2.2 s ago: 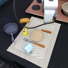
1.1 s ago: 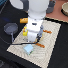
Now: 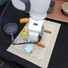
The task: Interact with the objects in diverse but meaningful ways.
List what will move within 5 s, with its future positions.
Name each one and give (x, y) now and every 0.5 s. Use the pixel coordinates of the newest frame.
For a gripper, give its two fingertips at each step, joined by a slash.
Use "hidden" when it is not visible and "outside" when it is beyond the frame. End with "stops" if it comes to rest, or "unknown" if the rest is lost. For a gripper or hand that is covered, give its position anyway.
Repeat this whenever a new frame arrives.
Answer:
yellow cheese wedge: (38, 34) (38, 35) (38, 36) stops
gripper: (34, 35)/(36, 30) (34, 36)/(35, 30) (35, 36)/(36, 31) (35, 37)/(36, 32) (36, 37)/(37, 29) (38, 32)/(40, 24) (35, 34)/(38, 25) (29, 40)/(33, 30) (24, 44)/(31, 35) (24, 46)/(32, 37) (25, 48)/(33, 40)

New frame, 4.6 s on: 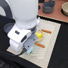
light blue milk carton: (28, 49) (28, 49) (28, 49) hidden hidden hidden hidden hidden (38, 36) (41, 31) (43, 25)
gripper: (24, 46)/(32, 38) (25, 49)/(33, 40) (25, 51)/(32, 43) (24, 52)/(31, 44) (25, 52)/(33, 44) (26, 52)/(32, 44) (27, 50)/(32, 45) (31, 48)/(36, 42) (38, 39)/(42, 33) (43, 31)/(46, 26) (45, 24)/(47, 19)

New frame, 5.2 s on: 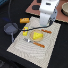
light blue milk carton: (44, 22) (43, 18) (41, 18) (40, 18) (39, 18) (38, 19) stops
gripper: (45, 22)/(47, 17) (45, 17)/(46, 13) (44, 15)/(45, 11) (42, 18)/(42, 14) (40, 20)/(40, 16) (40, 20)/(40, 14) (44, 14)/(43, 8) (43, 12)/(42, 7) (38, 14)/(37, 9) (33, 16)/(33, 11) (31, 18)/(31, 13)

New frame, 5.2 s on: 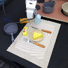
toy bread loaf: (25, 21) (25, 21) (25, 21) (25, 21) (25, 21) (25, 21) (25, 21) (25, 21) (25, 19) (26, 14) (28, 13)
gripper: (30, 19)/(30, 13) (28, 20)/(28, 15) (25, 21)/(26, 16) (24, 21)/(25, 15) (24, 21)/(26, 16) (24, 22)/(26, 16) (24, 21)/(25, 18) (24, 21)/(25, 18) (25, 20)/(26, 17) (25, 13)/(26, 10) (28, 11)/(28, 9)

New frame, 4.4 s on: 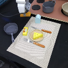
toy bread loaf: (25, 14) (28, 13) (29, 13) (29, 16) (29, 21) (27, 29) (25, 37) (25, 43) (26, 44) stops
gripper: (25, 14)/(26, 11) (27, 11)/(28, 9) (29, 12)/(29, 10) (28, 15)/(29, 12) (28, 21)/(29, 17) (27, 29)/(28, 25) (24, 38)/(26, 33) (22, 44)/(25, 39) (23, 45)/(27, 41) (21, 47)/(30, 40) (22, 44)/(31, 37)

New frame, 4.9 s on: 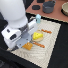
gripper: (21, 45)/(30, 38) (28, 38)/(36, 31) (34, 32)/(40, 25) (36, 31)/(40, 24) (36, 34)/(36, 26) (35, 35)/(35, 27) (34, 36)/(35, 29) (33, 38)/(34, 30) (33, 38)/(34, 31) (34, 39)/(35, 31) (34, 40)/(35, 32)

